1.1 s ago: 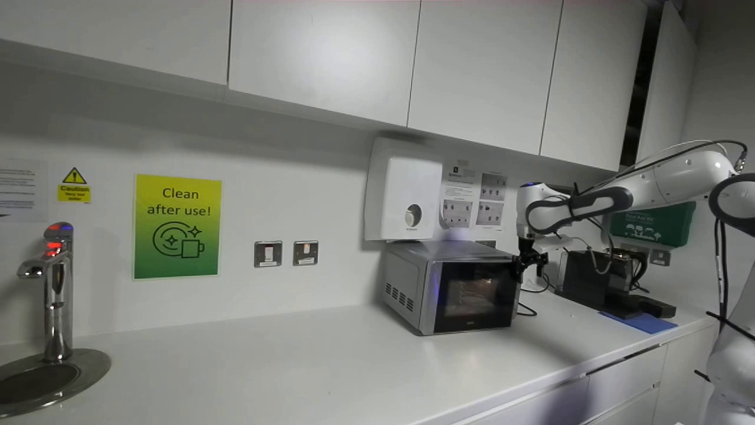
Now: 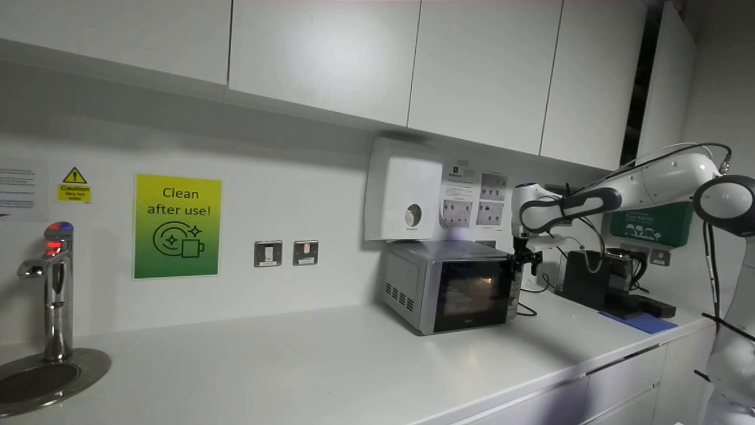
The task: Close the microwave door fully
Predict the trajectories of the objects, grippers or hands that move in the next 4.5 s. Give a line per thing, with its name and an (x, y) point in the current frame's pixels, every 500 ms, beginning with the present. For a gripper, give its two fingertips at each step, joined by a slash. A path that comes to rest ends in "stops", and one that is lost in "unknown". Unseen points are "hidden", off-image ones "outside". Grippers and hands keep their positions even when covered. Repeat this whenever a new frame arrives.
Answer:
gripper: (533, 275)/(515, 281) (531, 275)/(513, 281) (519, 276)/(502, 282) (522, 274)/(504, 276) (547, 274)/(531, 277) (580, 272)/(564, 278) (612, 261)/(594, 267) (629, 257)/(610, 265) stops

